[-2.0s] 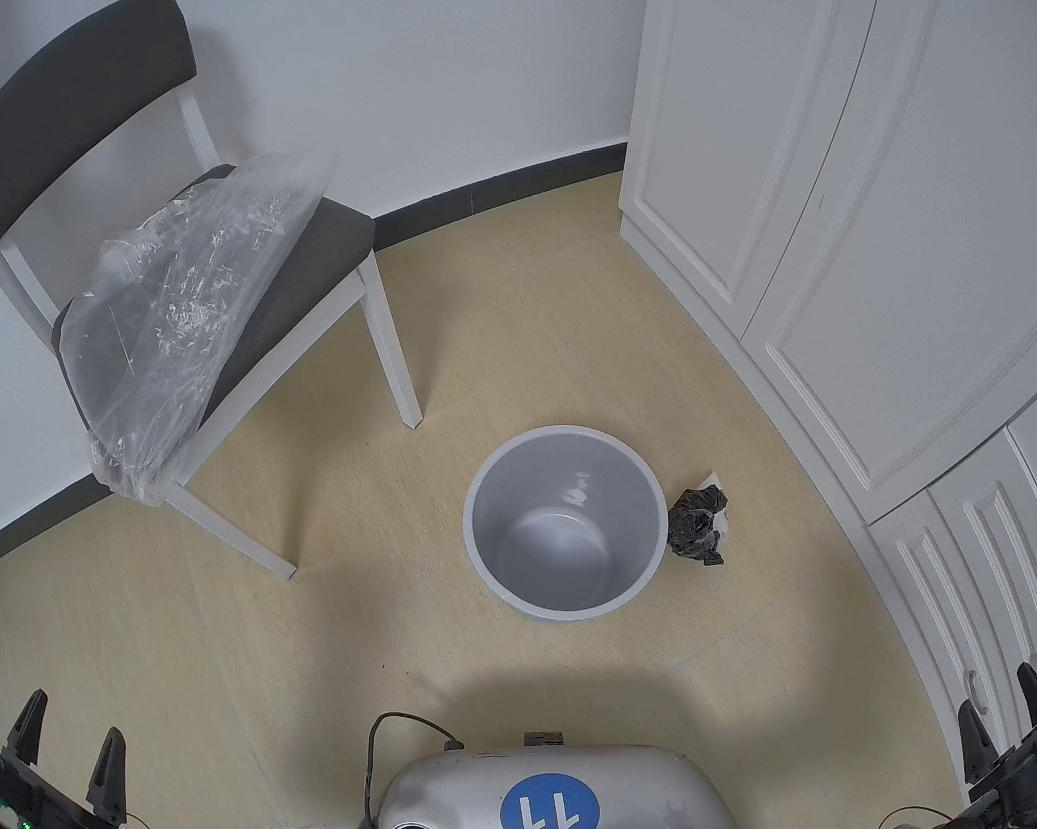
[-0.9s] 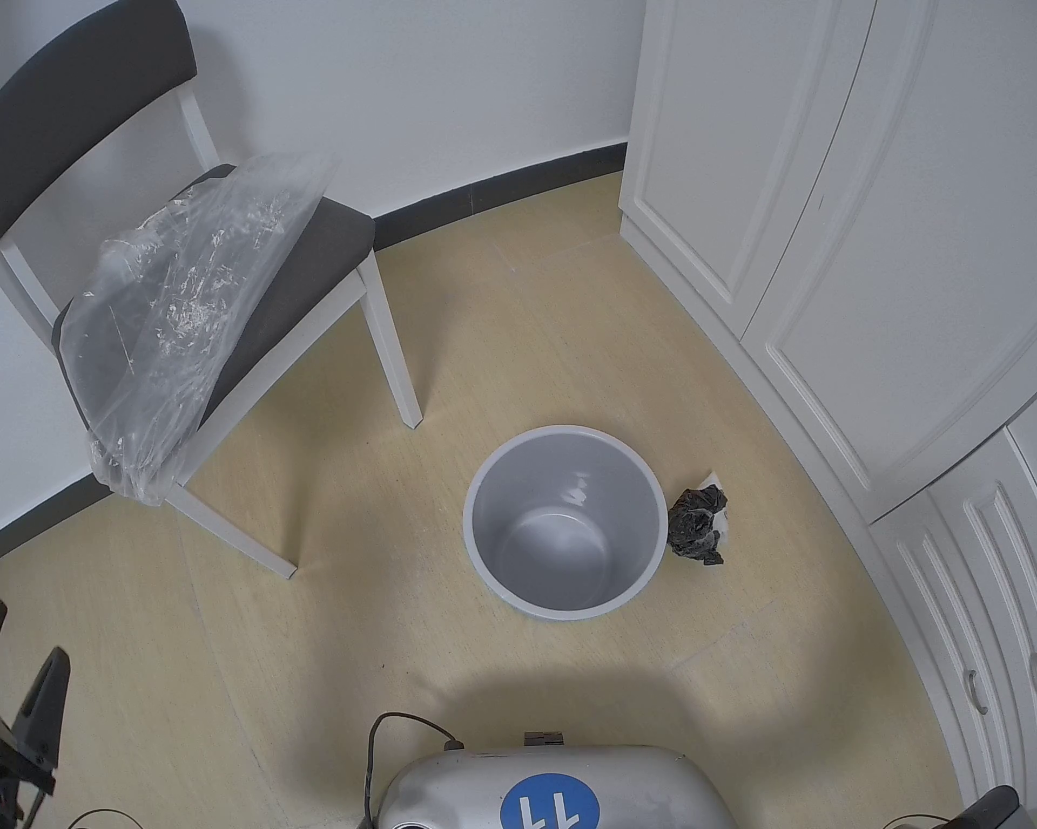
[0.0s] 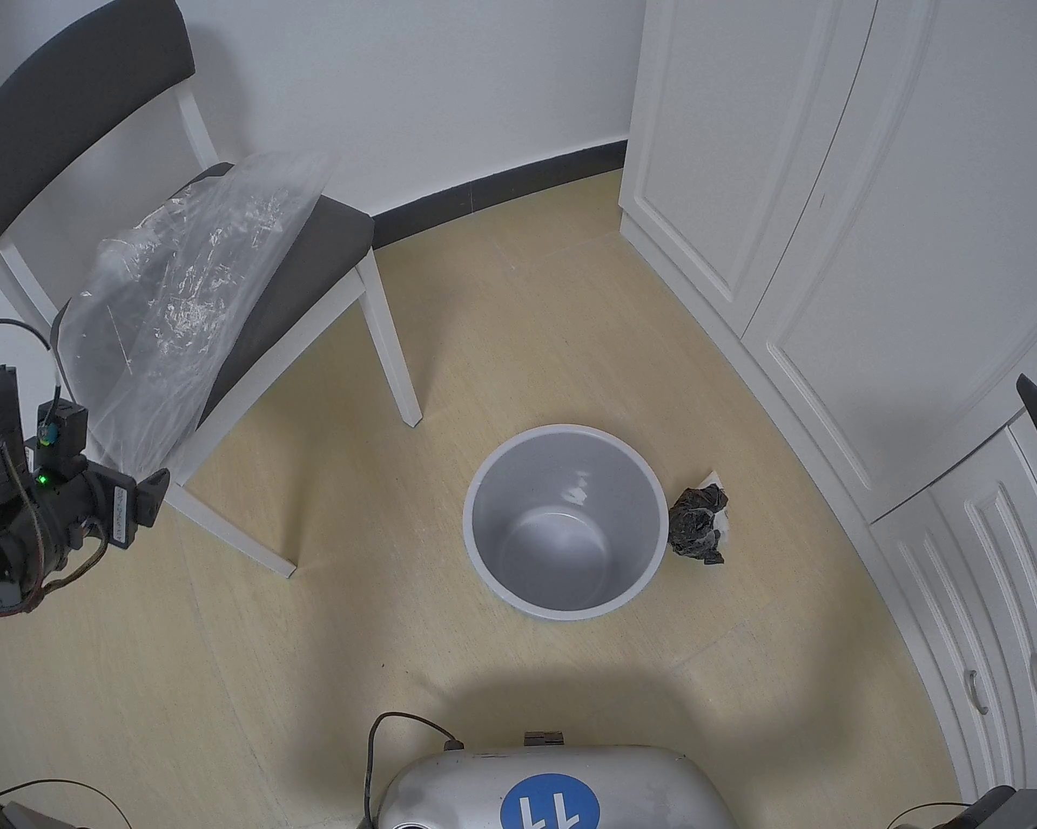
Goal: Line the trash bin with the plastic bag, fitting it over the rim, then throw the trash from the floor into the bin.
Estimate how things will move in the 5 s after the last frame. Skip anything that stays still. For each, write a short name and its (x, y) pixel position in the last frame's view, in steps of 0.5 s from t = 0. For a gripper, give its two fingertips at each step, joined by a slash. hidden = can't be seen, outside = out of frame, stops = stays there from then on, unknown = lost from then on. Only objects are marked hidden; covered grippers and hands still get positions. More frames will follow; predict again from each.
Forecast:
clear plastic bag: (180, 313) (175, 313) (172, 316) (170, 317) (170, 317) (196, 296) (207, 280) (215, 268) (224, 258) (232, 248) (293, 256)
robot's left gripper: (80, 444)/(163, 476) (54, 451)/(135, 476) (40, 475)/(120, 499) (66, 492)/(107, 502) (101, 491)/(105, 492) (128, 421)/(134, 423) (139, 336)/(145, 338) (134, 278)/(139, 281) (158, 170)/(163, 171) (202, 134)/(208, 135) (258, 48)/(266, 47)
robot's right gripper: (1024, 381)/outside (1023, 382)/outside (1012, 406)/outside (1016, 408)/outside (990, 421)/(1028, 428) (906, 333)/(953, 360) (871, 369)/(927, 383) (881, 373)/(935, 382) (865, 395)/(921, 399) (851, 412)/(909, 414) (846, 418)/(904, 419)

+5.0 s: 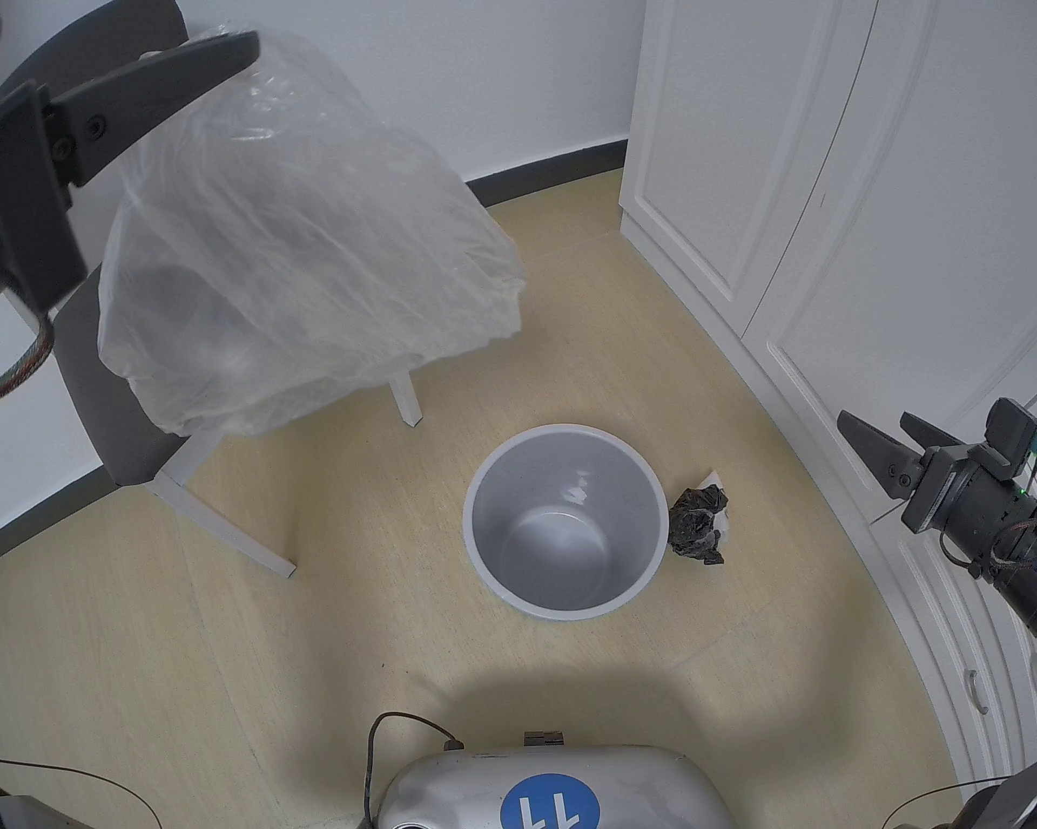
clear plastic bag: (293, 256) (378, 337) (403, 342) (386, 311) (364, 272) (388, 255) (431, 272) (465, 280) (473, 256) (501, 238) (570, 293)
robot's left gripper: (258, 48)/(266, 47) (302, 15)/(311, 15) outside outside outside outside outside outside outside outside outside
robot's right gripper: (846, 418)/(904, 419) (835, 422)/(894, 419) (806, 372)/(867, 383) (743, 429)/(812, 426) (706, 442)/(770, 443) (706, 418)/(764, 431) (704, 429)/(759, 440) (700, 444)/(755, 453) (702, 448)/(756, 456) (714, 442)/(761, 450) (777, 406)/(780, 407)

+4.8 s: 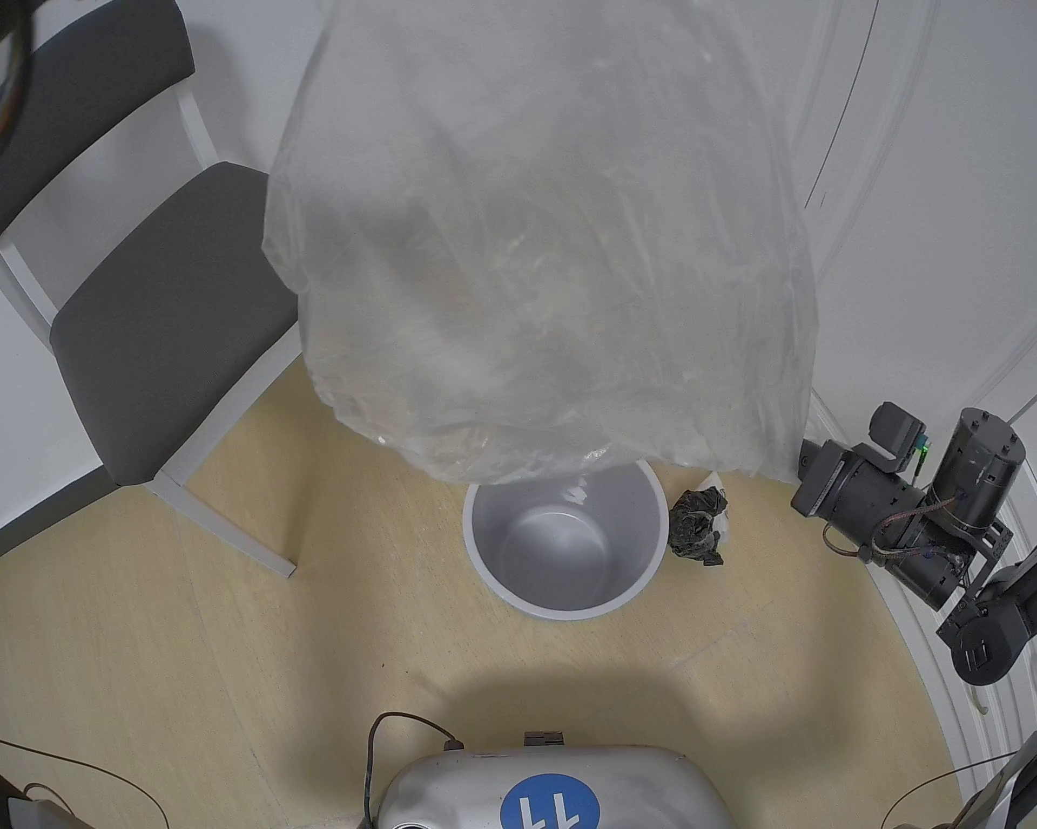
clear plastic bag: (544, 240) (609, 374) (637, 472) (619, 513) (618, 537) (619, 538) (620, 542) (618, 555) (617, 568) stops
robot's left gripper: outside (423, 251)/(432, 254) (426, 427)/(433, 429) (484, 456)/(491, 457) (503, 468)/(509, 468) (523, 451)/(528, 450) (588, 438)/(593, 437) (636, 457)/(640, 456) (642, 485)/(646, 484) (645, 501)/(649, 501) (623, 487)/(626, 486)
robot's right gripper: (756, 424)/(759, 424) (805, 376)/(807, 377) (783, 387)/(785, 388) (732, 450)/(735, 450) (705, 481)/(707, 482) (715, 491)/(718, 491) (719, 500)/(722, 500) (698, 543)/(701, 543) (673, 583)/(676, 582) (665, 592)/(668, 591) (661, 571)/(664, 571)

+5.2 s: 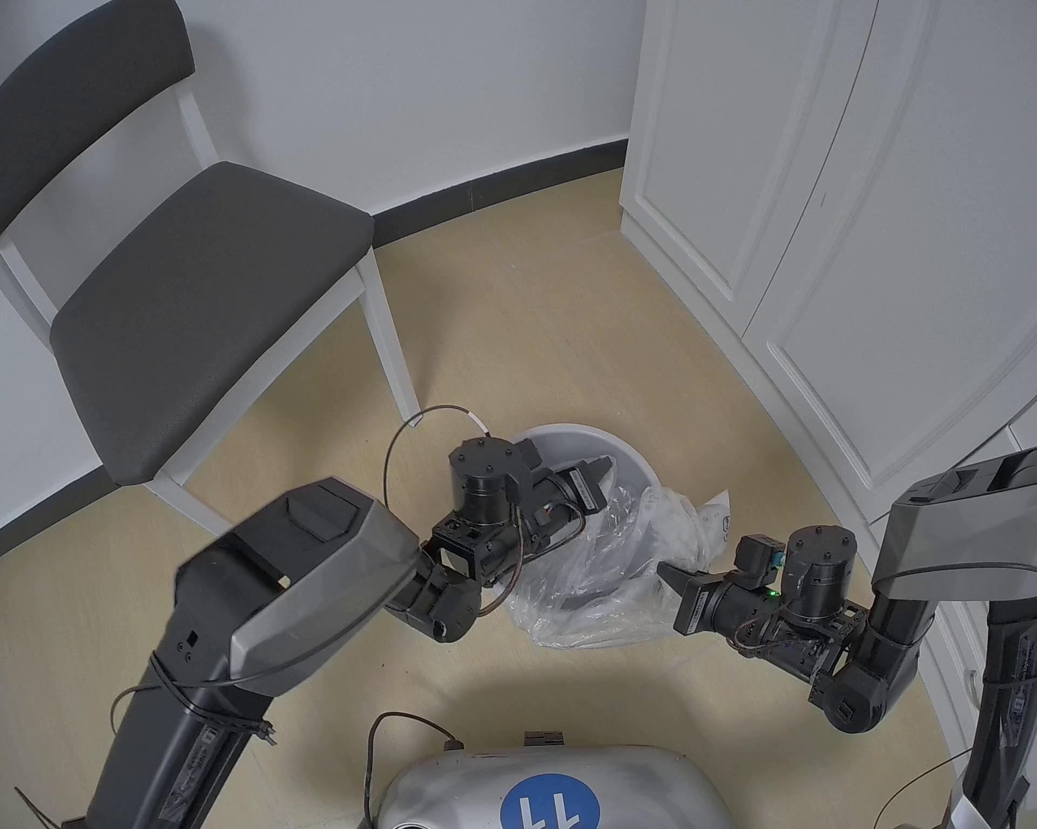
clear plastic bag: (611, 565) (611, 553) (611, 540) (606, 531) (599, 547) (603, 563) (601, 566) stops
robot's left gripper: (604, 467)/(607, 465) (535, 452)/(538, 450) (465, 481)/(469, 480) (425, 508)/(428, 508) (392, 531)/(396, 531) (409, 543)/(413, 543) (424, 545)/(428, 546) (420, 554)/(425, 554) (420, 553)/(424, 554) (428, 561)/(432, 561) (425, 569)/(435, 571)
robot's right gripper: (662, 568)/(665, 568) (693, 523)/(696, 523) (731, 473)/(734, 474) (746, 471)/(749, 472) (749, 499)/(752, 498) (747, 517)/(750, 516) (729, 541)/(733, 540) (704, 572)/(760, 544) (750, 522)/(809, 495) (653, 518)/(719, 461) (552, 619)/(581, 510)

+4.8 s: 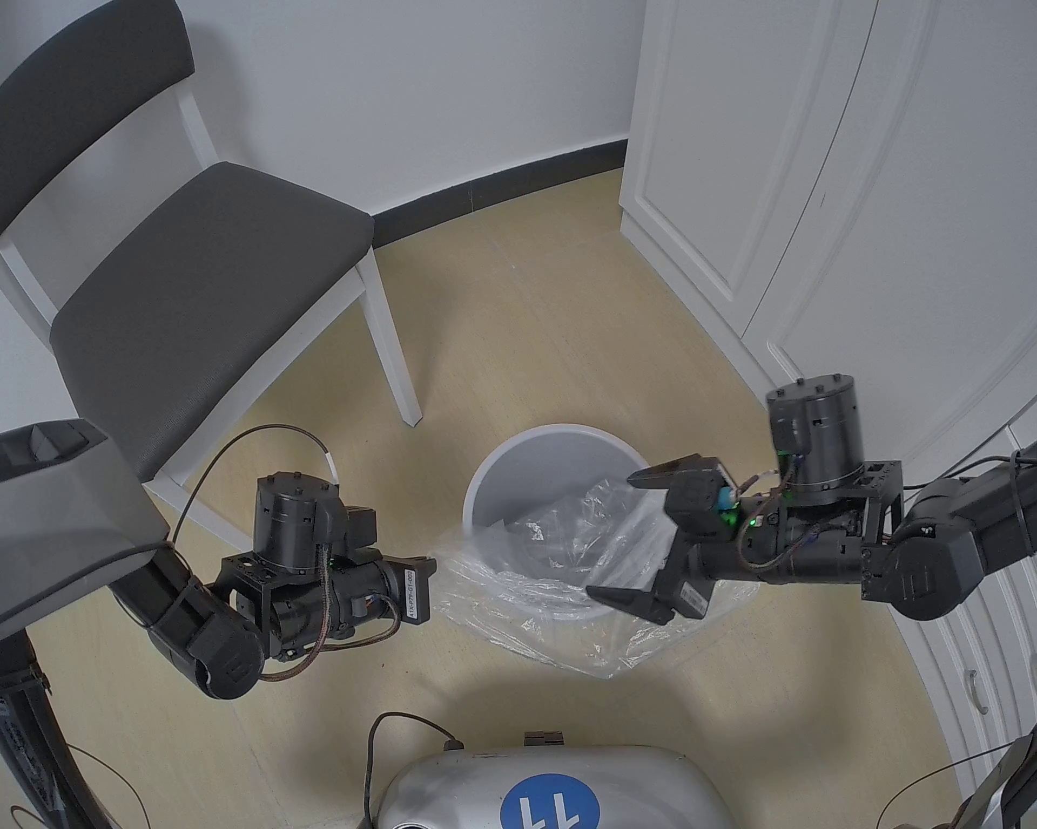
clear plastic bag: (598, 572) (597, 572) (596, 572) (591, 565) (582, 551) (578, 542) (576, 536) stops
robot's left gripper: (429, 566)/(433, 567) (393, 555)/(469, 571) (391, 558)/(468, 577) (385, 549)/(463, 566) (377, 528)/(455, 543) (377, 519)/(455, 534) (380, 517)/(458, 531) (370, 518)/(448, 527) (364, 499)/(441, 496) (373, 476)/(448, 460) (377, 505)/(450, 490)
robot's right gripper: (594, 588)/(632, 485) (550, 644)/(572, 542) (563, 648)/(585, 557) (565, 558)/(566, 554) (541, 425)/(544, 421) (509, 396)/(536, 375) (529, 447)/(596, 383) (642, 502)/(707, 439) (667, 432)/(736, 392) (649, 431)/(720, 411) (662, 462)/(728, 450)

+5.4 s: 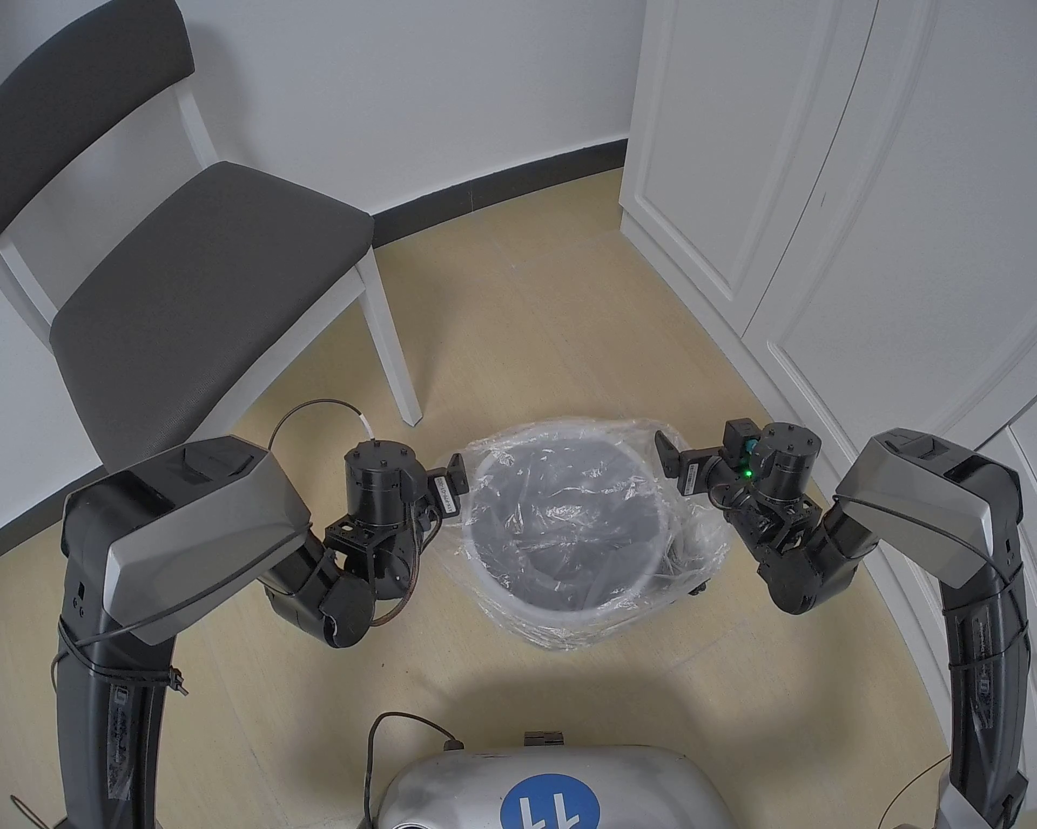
robot's left gripper: (382, 480)/(456, 462) (390, 464)/(461, 444) (372, 494)/(444, 478) (358, 499)/(438, 498) (377, 545)/(455, 551) (386, 579)/(461, 587) (387, 585)/(459, 591) (365, 581)/(435, 588) (329, 528)/(405, 546) (430, 499)/(513, 536) (480, 483)/(548, 535)
robot's right gripper: (661, 435)/(728, 425) (652, 406)/(717, 403) (653, 451)/(715, 446) (689, 478)/(755, 470) (695, 516)/(759, 505) (689, 550)/(751, 538) (668, 563)/(727, 558) (666, 568)/(726, 561) (707, 532)/(768, 519) (735, 494)/(795, 484) (749, 478)/(808, 468)

